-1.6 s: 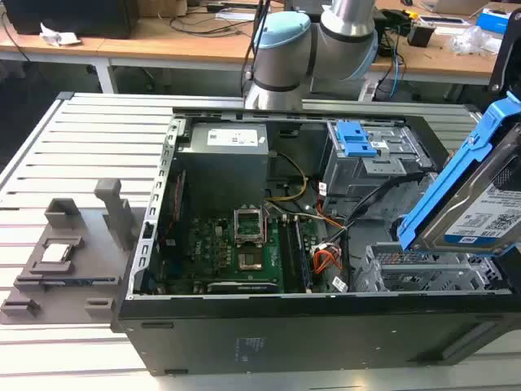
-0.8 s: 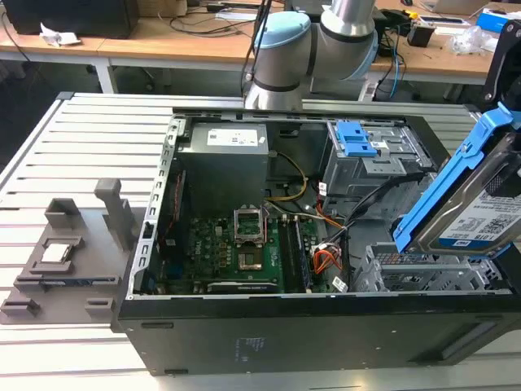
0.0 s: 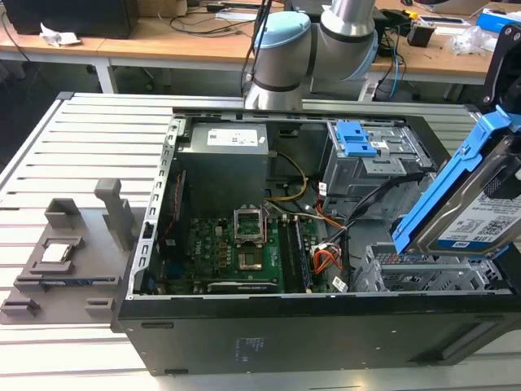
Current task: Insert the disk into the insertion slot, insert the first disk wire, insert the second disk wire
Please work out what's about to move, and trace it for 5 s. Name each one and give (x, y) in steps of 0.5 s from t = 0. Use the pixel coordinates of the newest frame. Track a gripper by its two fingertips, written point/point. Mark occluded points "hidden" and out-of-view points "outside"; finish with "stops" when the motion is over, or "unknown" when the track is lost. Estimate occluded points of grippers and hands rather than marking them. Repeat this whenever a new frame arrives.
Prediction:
hard disk in blue caddy: (493, 192) (491, 194) (489, 197) (488, 199) (485, 202) (483, 204) (481, 207) (479, 209) (477, 211) (475, 214) (472, 217)
gripper: (482, 167)/(499, 190) (481, 168)/(498, 191) (478, 171)/(495, 194) (477, 173)/(494, 196) (475, 176)/(491, 199) (473, 178)/(490, 201) (471, 181)/(487, 204) (469, 183)/(485, 207) (468, 186)/(483, 209) (466, 188)/(482, 211) (464, 191)/(479, 214)

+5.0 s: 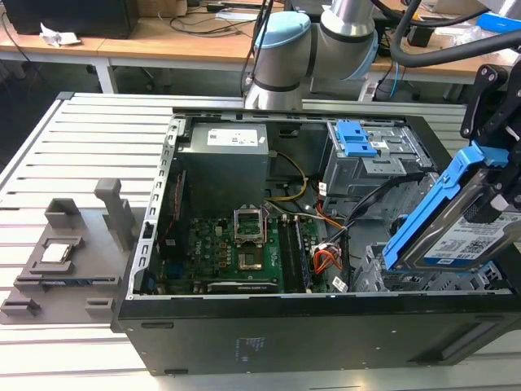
hard disk in blue caddy: (472, 217) (468, 211) (464, 207) (461, 210) (459, 212) (456, 214) (454, 216) stops
gripper: (464, 191)/(479, 214) (461, 189)/(476, 212) (454, 182)/(468, 203) (452, 182)/(466, 203) (450, 185)/(463, 206) (448, 189)/(460, 210) (444, 193)/(457, 214) (443, 195)/(456, 216) (445, 194)/(458, 214) (444, 194)/(457, 215) (442, 198)/(454, 218)

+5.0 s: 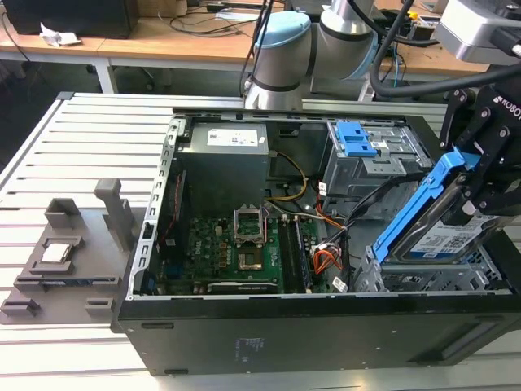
hard disk in blue caddy: (453, 218) (453, 216) (453, 217) (451, 219) (450, 221) (448, 223) (447, 225) (445, 228) (445, 229) stops
gripper: (442, 198)/(454, 218) (442, 197)/(454, 218) (443, 195)/(455, 216) (442, 197)/(453, 217) (439, 201)/(450, 221) (437, 204)/(448, 224) (435, 206)/(446, 226) (434, 208)/(445, 228) (433, 210)/(443, 230) stops

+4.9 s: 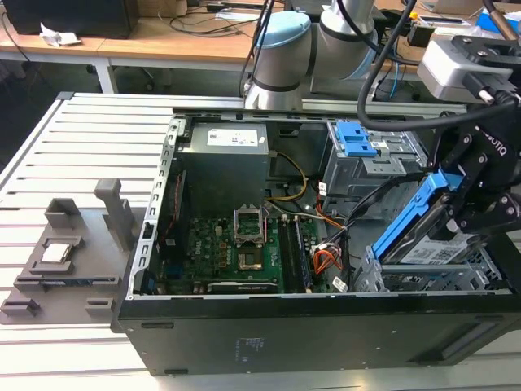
hard disk in blue caddy: (443, 231) (441, 233) (439, 235) (421, 258) (403, 280) (399, 284) stops
gripper: (431, 213)/(441, 233) (430, 214)/(440, 234) (428, 217)/(438, 237) (428, 217)/(438, 238) (427, 214)/(440, 240) (429, 220)/(436, 235) (433, 227)/(433, 227) (433, 227)/(433, 227) (432, 227)/(433, 228) (436, 229)/(437, 230) (442, 231)/(442, 231)

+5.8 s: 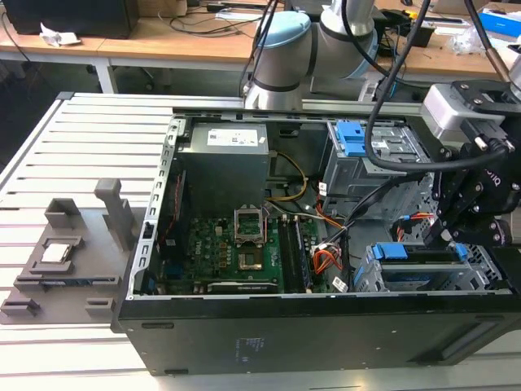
gripper: (437, 240)/(437, 240) (435, 243)/(435, 243) (434, 245)/(434, 245) (433, 246)/(433, 246) (433, 246)/(433, 247) (433, 246)/(433, 247) (429, 238)/(438, 255) (429, 236)/(438, 255) (434, 229)/(444, 248) stops

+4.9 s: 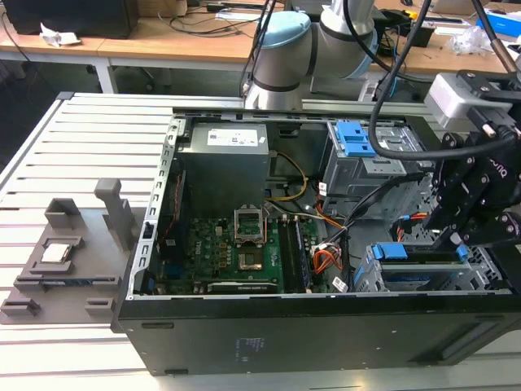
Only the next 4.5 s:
gripper: (436, 225)/(446, 245) (437, 224)/(447, 243) (444, 220)/(454, 239) (450, 217)/(460, 235) (455, 215)/(466, 233) (456, 215)/(468, 233) (454, 212)/(467, 229) (446, 201)/(459, 217) (444, 204)/(459, 219) (445, 207)/(460, 222)

